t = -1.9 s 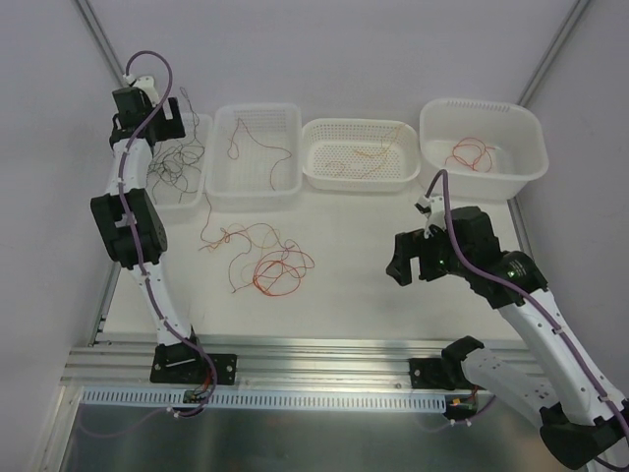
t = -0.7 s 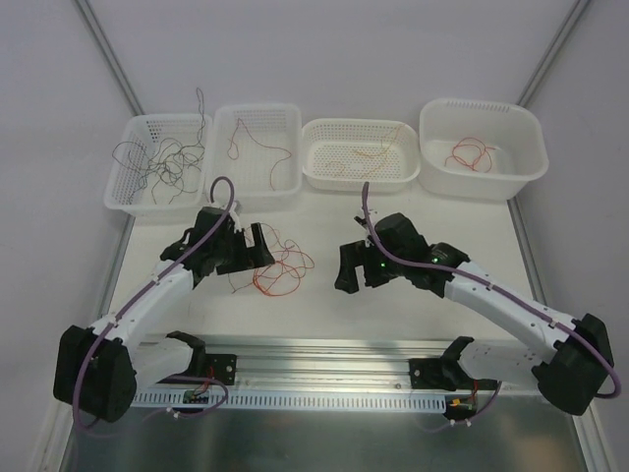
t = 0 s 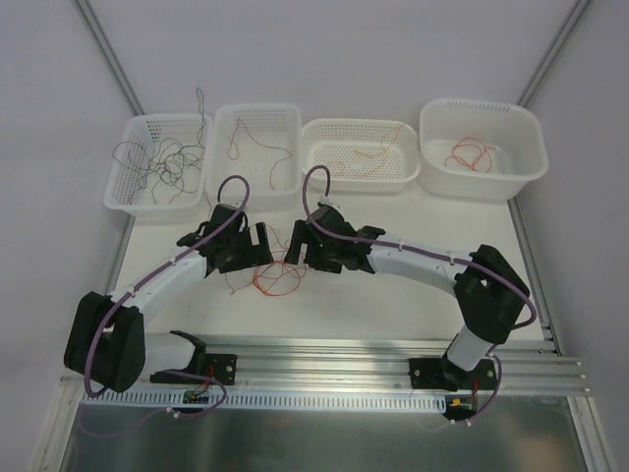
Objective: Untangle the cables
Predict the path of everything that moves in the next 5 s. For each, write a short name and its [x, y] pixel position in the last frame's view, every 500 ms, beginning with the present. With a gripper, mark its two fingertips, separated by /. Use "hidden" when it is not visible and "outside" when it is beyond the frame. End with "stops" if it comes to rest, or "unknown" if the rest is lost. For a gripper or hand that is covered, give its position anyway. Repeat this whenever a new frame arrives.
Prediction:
orange cable: [281, 269] [284, 268] [296, 266] [420, 248] [446, 236] [432, 157] [480, 113] [469, 150] [467, 157] stops
yellow cable: [250, 250] [253, 251] [260, 255] [254, 261] [258, 265] [258, 265] [258, 265] [258, 265] [258, 265] [258, 265] [241, 244]
dark red cable: [249, 249] [252, 253] [260, 260] [262, 262] [250, 264] stops
robot's left gripper: [242, 266]/[272, 260] [244, 267]/[272, 260] [249, 263]/[260, 261] [241, 262]/[243, 261] [224, 252]/[250, 247] [212, 240]/[248, 241] [211, 246]/[247, 248] [211, 248]/[246, 250] [213, 249]/[248, 251] [219, 253]/[252, 248] [238, 262]/[243, 261]
robot's right gripper: [286, 260]/[315, 266] [302, 271]/[306, 272] [337, 262]/[337, 262] [458, 204]/[458, 204] [472, 186]/[472, 186] [495, 86]/[495, 86] [542, 26]/[542, 26] [499, 90]/[527, 90] [440, 134]/[479, 134] [335, 237]/[363, 231] [298, 254]/[324, 245]

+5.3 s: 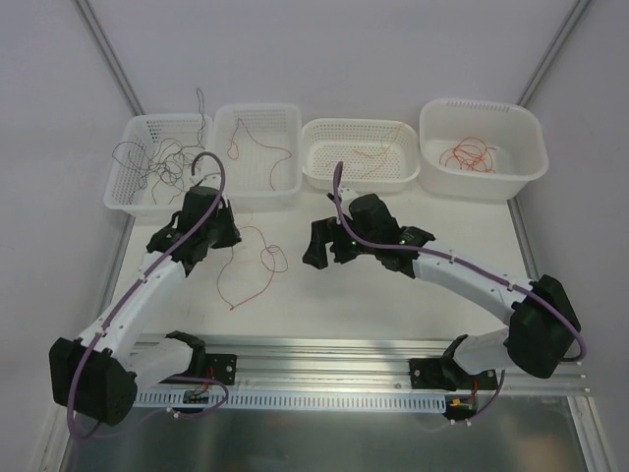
yellow cable: [228, 230] [280, 227] [316, 237] [334, 241] [348, 223] [362, 154] [367, 132] [369, 155] stops
robot's left gripper: [237, 234]/[239, 233] [268, 187]/[269, 188] [317, 225]/[318, 226] [324, 232]/[325, 233] [292, 220]/[321, 238] [210, 235]/[246, 235] [193, 251]/[230, 249] [189, 251]/[226, 247] [200, 247]/[232, 234] [201, 247]/[223, 227] [221, 246]/[223, 244]
robot's right gripper: [304, 258]/[330, 249] [324, 243]/[352, 228] [338, 241]/[365, 218] [348, 229]/[351, 227] [366, 205]/[366, 205] [385, 131]/[385, 131] [378, 126]/[382, 126] [395, 151]/[428, 152] [421, 222]/[457, 223] [420, 258]/[454, 256] [419, 265]/[453, 260]

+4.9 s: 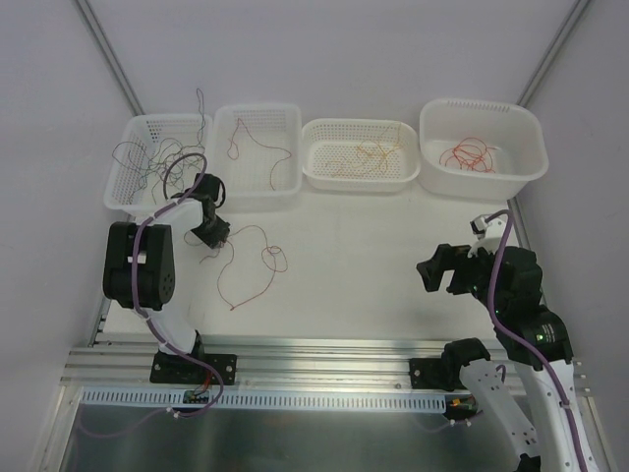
dark red cable: [248, 263] [271, 257] [295, 252] [308, 255] [306, 259] [310, 260] [356, 263] [374, 256] [329, 178] [277, 134] [271, 131]
robot's left gripper: [219, 246]/[223, 241] [255, 259]/[256, 258] [299, 214]/[300, 214] [270, 245]/[272, 244] [266, 257]/[276, 255] [270, 264]/[273, 263] [326, 245]/[327, 245] [344, 226]/[346, 227] [297, 146]/[299, 146] [251, 76]/[253, 76] [244, 111]/[246, 111]
robot's right gripper: [419, 264]/[453, 260] [419, 265]/[453, 261] [419, 265]/[453, 261] [418, 266]/[452, 262] [418, 267]/[453, 263] [418, 267]/[453, 262] [424, 264]/[460, 262] [443, 261]/[481, 262] stops

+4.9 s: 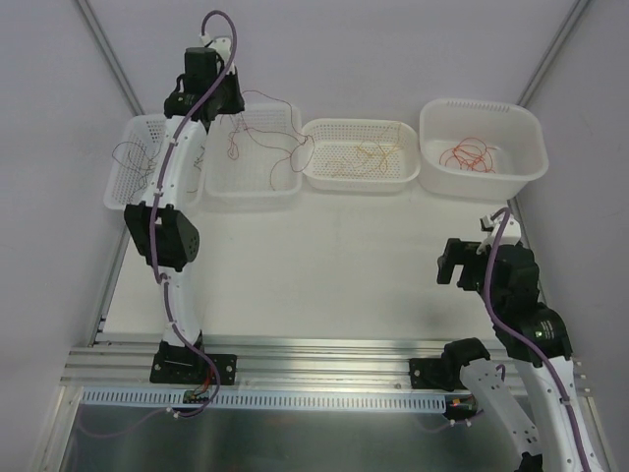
dark red cable: [272, 128] [262, 153] [247, 151] [246, 153] [256, 160] [251, 164] stops
black cables: [166, 160] [166, 160] [162, 162] [159, 163] [158, 164] [157, 164] [157, 164] [157, 164] [157, 164] [157, 165] [158, 170]
robot's left gripper: [243, 103]/[245, 103] [224, 147]/[225, 146] [209, 139]/[210, 139] [242, 135]/[243, 135] [254, 161]/[256, 160] [247, 177]/[257, 173] [213, 135]/[240, 124] [199, 121]/[221, 108] [198, 123]/[214, 111] [194, 122]/[195, 121] [165, 149]/[165, 148]

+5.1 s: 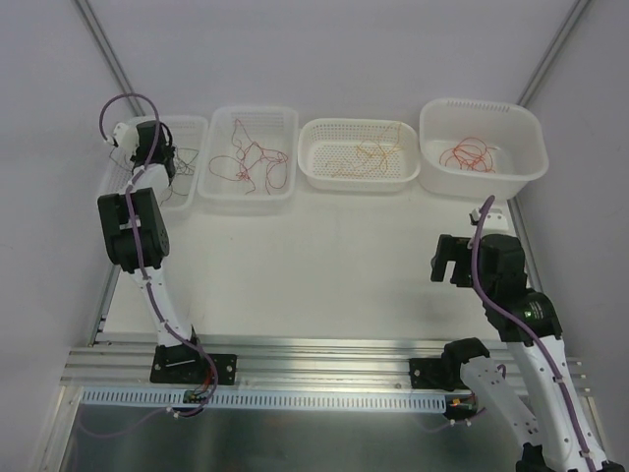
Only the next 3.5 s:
robot's left gripper: [161, 155]/[161, 154] [144, 193]/[146, 184] [139, 189]/[146, 161] [134, 201]/[143, 172] [139, 206]/[157, 175] [140, 213]/[181, 201] [122, 287]/[165, 279] [124, 290]/[166, 277]
robot's right gripper: [434, 260]/[472, 262] [437, 263]/[475, 265] [444, 267]/[483, 268] [448, 274]/[488, 274] [450, 274]/[490, 272] [463, 271]/[506, 267] [495, 286]/[541, 288] [498, 296]/[545, 300]

